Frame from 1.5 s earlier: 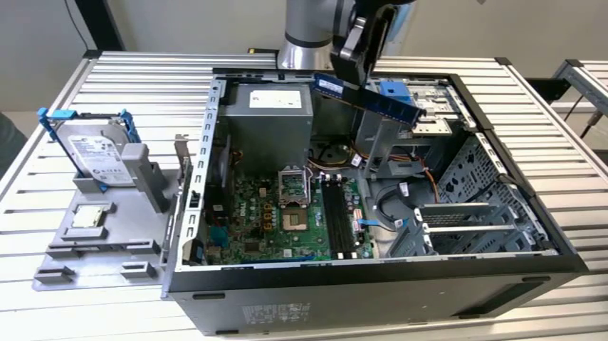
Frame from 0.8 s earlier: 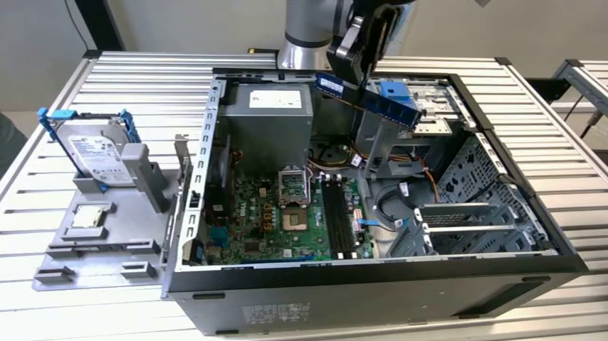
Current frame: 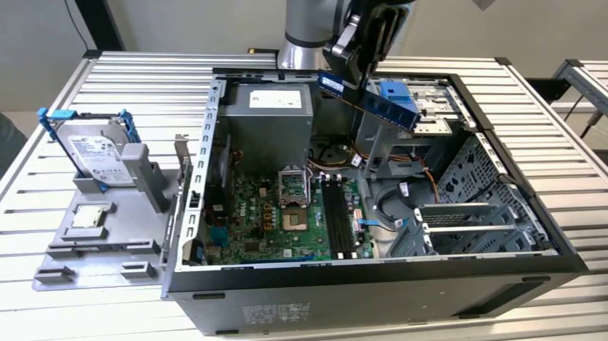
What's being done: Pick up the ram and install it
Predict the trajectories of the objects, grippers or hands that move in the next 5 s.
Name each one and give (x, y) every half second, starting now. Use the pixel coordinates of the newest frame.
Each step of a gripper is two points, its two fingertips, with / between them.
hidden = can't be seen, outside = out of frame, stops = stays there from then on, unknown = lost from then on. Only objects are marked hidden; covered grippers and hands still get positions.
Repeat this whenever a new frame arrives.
blue RAM stick: (368, 101) (368, 103) (368, 104) (368, 105) (368, 106) (368, 108) (367, 109) (366, 110) (366, 111) stops

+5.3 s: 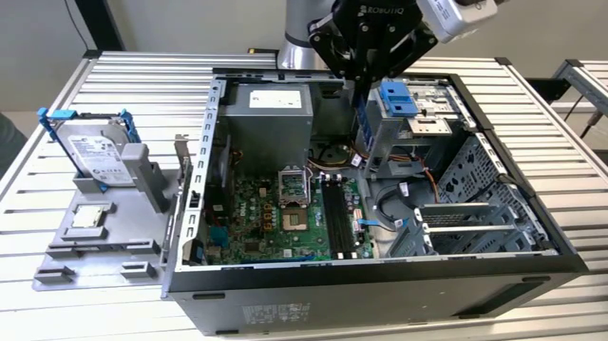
blue RAM stick: (363, 116) (363, 117) (365, 120) (367, 124) (369, 129) (372, 133) (371, 138) (370, 145) (368, 151) (367, 158) (366, 165)
gripper: (356, 102)/(356, 102) (357, 102)/(357, 102) (364, 103)/(364, 103) (372, 109)/(372, 109) (371, 115)/(371, 115) (369, 120)/(369, 120) (368, 125)/(368, 125) (366, 130)/(366, 130) (365, 135)/(365, 135) (364, 142)/(364, 142) (363, 148)/(363, 148)

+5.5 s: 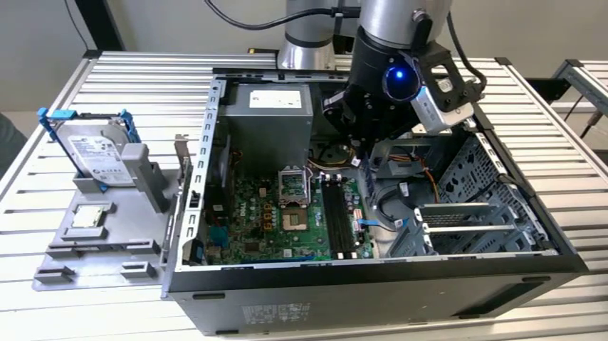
blue RAM stick: (366, 172) (364, 176) (363, 181) (361, 187) (360, 191) (358, 195) (357, 199) (355, 204) (354, 207) (353, 210) (351, 212)
gripper: (362, 154)/(362, 154) (361, 155)/(361, 155) (360, 161)/(360, 161) (359, 167)/(359, 167) (358, 172)/(358, 172) (355, 177)/(355, 177) (353, 181)/(353, 181) (351, 185)/(351, 185) (350, 188)/(350, 188) stops

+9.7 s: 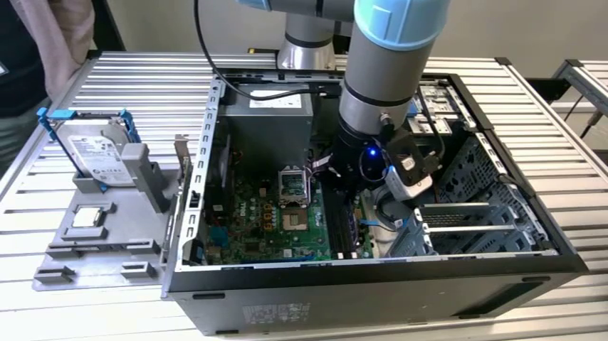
gripper: (347, 199)/(347, 199) (346, 199)/(346, 199) (346, 200)/(346, 200) (346, 201)/(346, 201) (346, 201)/(346, 201) (346, 202)/(346, 202) (345, 202)/(345, 202) (345, 203)/(345, 203) (345, 204)/(345, 204) (345, 204)/(345, 204) (372, 197)/(321, 199)

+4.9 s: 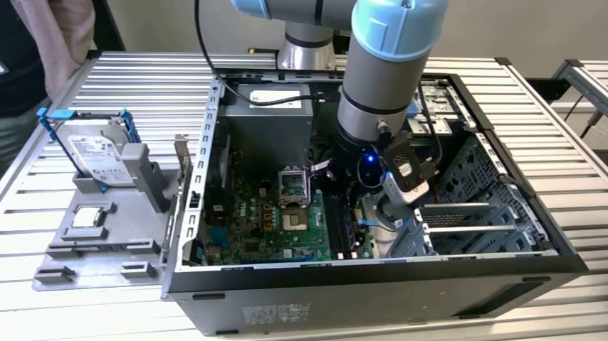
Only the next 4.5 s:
gripper: (372, 199)/(320, 201) (375, 191)/(322, 193) (379, 182)/(324, 184) (353, 186)/(349, 186) stops

